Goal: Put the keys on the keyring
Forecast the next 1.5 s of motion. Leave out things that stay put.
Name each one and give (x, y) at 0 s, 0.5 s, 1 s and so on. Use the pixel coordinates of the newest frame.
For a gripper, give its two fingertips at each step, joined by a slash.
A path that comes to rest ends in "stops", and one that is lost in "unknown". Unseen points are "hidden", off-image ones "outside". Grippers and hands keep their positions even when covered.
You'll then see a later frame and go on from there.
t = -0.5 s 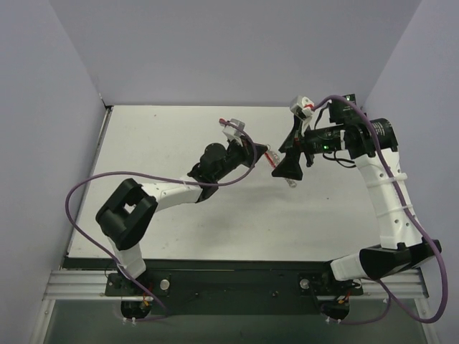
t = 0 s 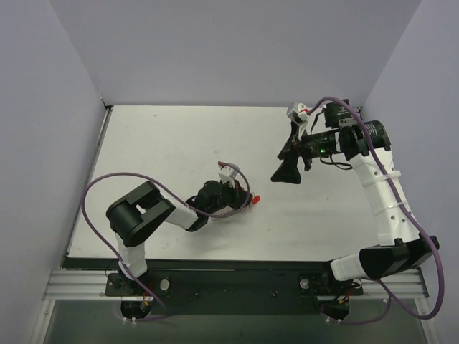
metal keyring with red grip: (237, 208) (243, 214) stops
robot's left gripper: (251, 194)/(251, 194) (251, 192)/(267, 201) (240, 178)/(258, 187) (206, 164)/(228, 168)
robot's right gripper: (271, 176)/(276, 155) (271, 178)/(277, 158) (274, 179)/(281, 159) (278, 160)/(295, 148)

